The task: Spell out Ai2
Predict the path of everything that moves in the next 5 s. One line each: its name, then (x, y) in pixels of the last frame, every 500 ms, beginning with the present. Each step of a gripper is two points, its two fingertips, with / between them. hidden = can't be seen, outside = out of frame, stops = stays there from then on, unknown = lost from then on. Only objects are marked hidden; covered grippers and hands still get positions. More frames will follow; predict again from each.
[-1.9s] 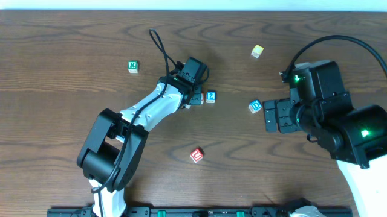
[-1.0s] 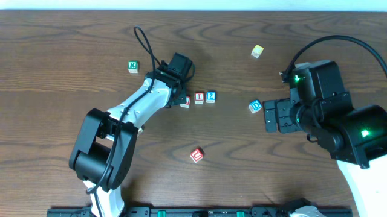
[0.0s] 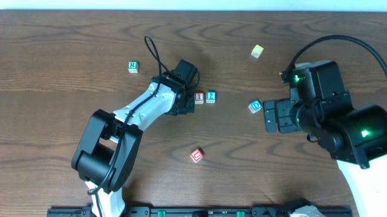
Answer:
robot's left gripper: (183, 108)/(183, 108) (185, 105)/(185, 105) (185, 103)/(186, 103) (180, 105)/(180, 105) (178, 94)/(178, 94) (182, 94)/(182, 94) (180, 97)/(181, 97) (184, 96)/(184, 96) (186, 95)/(186, 95) stops

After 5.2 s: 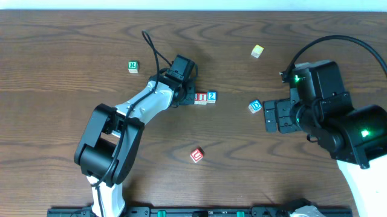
robot's left gripper: (185, 96)/(186, 96) (143, 63)/(173, 62) (131, 80)/(163, 81) (76, 109)/(118, 110) (74, 143)/(110, 138) (92, 153)/(122, 148) stops
robot's right gripper: (267, 110)/(306, 103) (267, 110)/(306, 103) (267, 110)/(306, 104) (267, 110)/(306, 103) (267, 110)/(306, 104) (267, 110)/(306, 104) (267, 110)/(307, 104) (267, 110)/(306, 104) (267, 110)/(307, 104) (277, 135)/(317, 127) (250, 157)/(279, 145)

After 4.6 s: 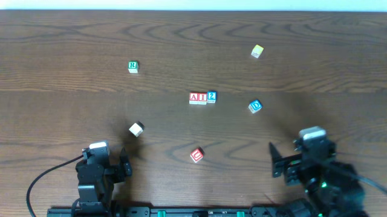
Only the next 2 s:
robot's right gripper: (270, 143)/(307, 133) (249, 159)/(277, 146) (246, 160)/(274, 149) stops

